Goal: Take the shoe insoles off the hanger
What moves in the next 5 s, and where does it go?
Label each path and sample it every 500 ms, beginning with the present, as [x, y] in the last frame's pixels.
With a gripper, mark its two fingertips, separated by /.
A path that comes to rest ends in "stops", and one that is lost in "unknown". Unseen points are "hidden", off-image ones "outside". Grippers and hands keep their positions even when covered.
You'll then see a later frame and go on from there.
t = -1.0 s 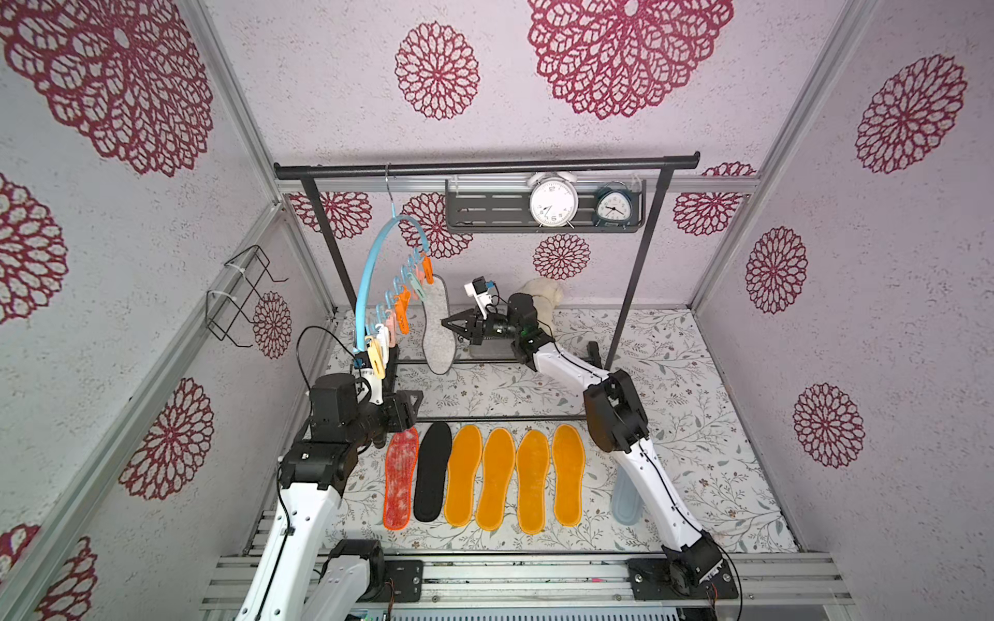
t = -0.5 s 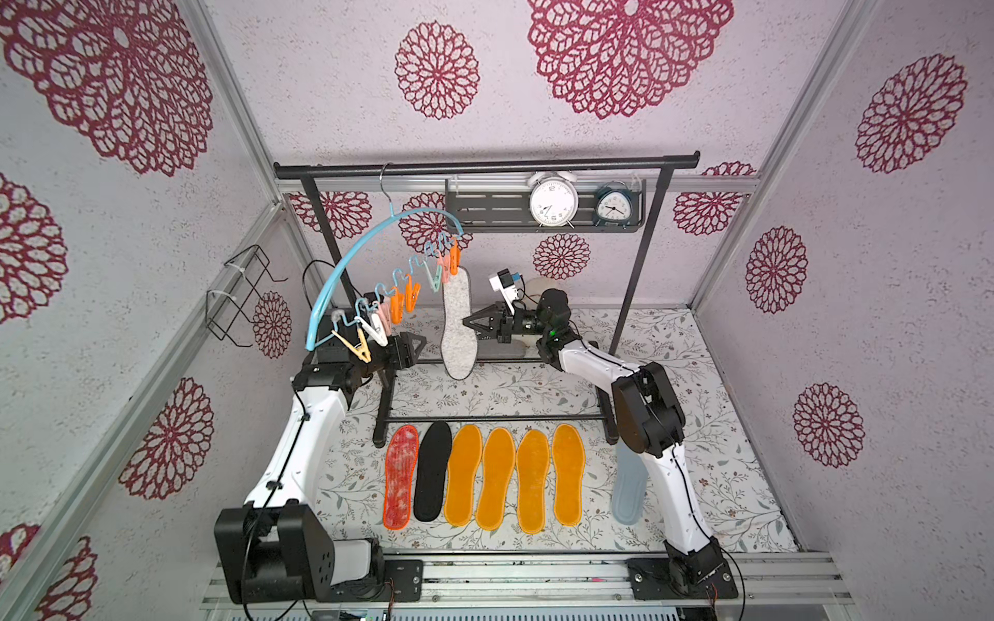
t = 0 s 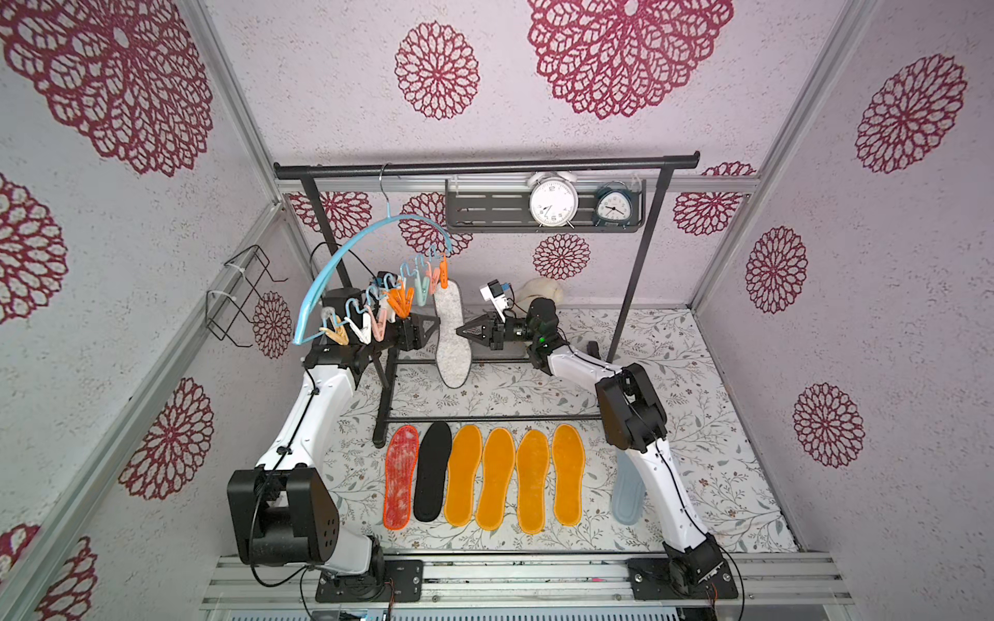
grey and white insole: [452, 335] [447, 328] [440, 328] [430, 352] [430, 351] [432, 350] [432, 348] [433, 348] [433, 348] [435, 348] [439, 355]
blue clip hanger: [377, 276] [398, 281] [395, 281] [370, 276] [407, 276] [417, 276] [432, 281] [456, 277] [481, 271] stops
robot's left gripper: [418, 316]/[440, 321] [406, 336]/[431, 343] [379, 293]/[407, 296] [397, 282]/[421, 287] [411, 285]/[425, 290] [419, 288]/[426, 289] [417, 286]/[429, 289] [403, 305]/[425, 312] [402, 294]/[423, 297] [413, 273]/[422, 272] [416, 269]/[420, 269]
robot's right gripper: [457, 331]/[456, 330] [451, 320]/[451, 319] [444, 326]/[444, 325] [434, 349]/[433, 349] [433, 346]/[433, 345] [434, 345]/[434, 344] stops

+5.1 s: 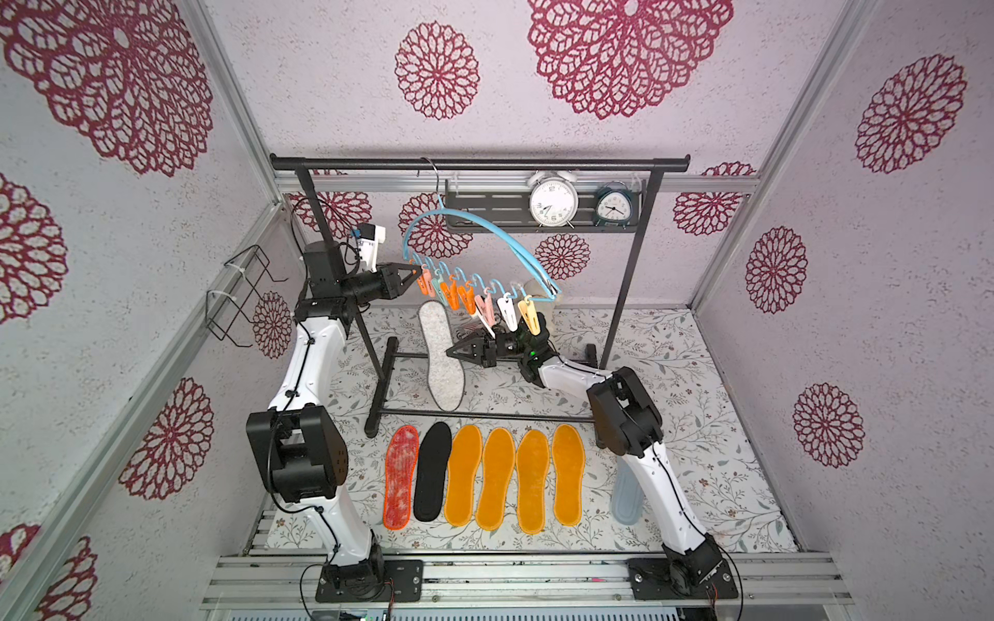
grey and white insole: [441, 357] [513, 395] [606, 427] [656, 417] [659, 404] [666, 398] [663, 407] stops
blue clip hanger: [478, 265] [475, 261] [471, 259] [467, 256] [467, 256] [468, 256] [466, 255] [425, 245] [422, 279] [414, 255] [400, 281]
robot's left gripper: [416, 269]/[420, 269] [411, 272]/[415, 272] [408, 277]/[412, 277] [409, 282]/[413, 282] [409, 282]/[413, 282] [408, 282]/[412, 282] [403, 283]/[416, 284] [391, 313]/[418, 314] [355, 385]/[396, 382] [343, 408]/[383, 399] [345, 381]/[383, 373]
robot's right gripper: [448, 351]/[448, 351] [500, 389]/[501, 389] [611, 420]/[612, 420] [664, 412]/[664, 413] [669, 400]/[669, 401] [670, 387]/[673, 393] [653, 356]/[669, 377] [655, 364]/[675, 385] [638, 374]/[665, 383] [628, 410]/[661, 409] [633, 389]/[672, 389]

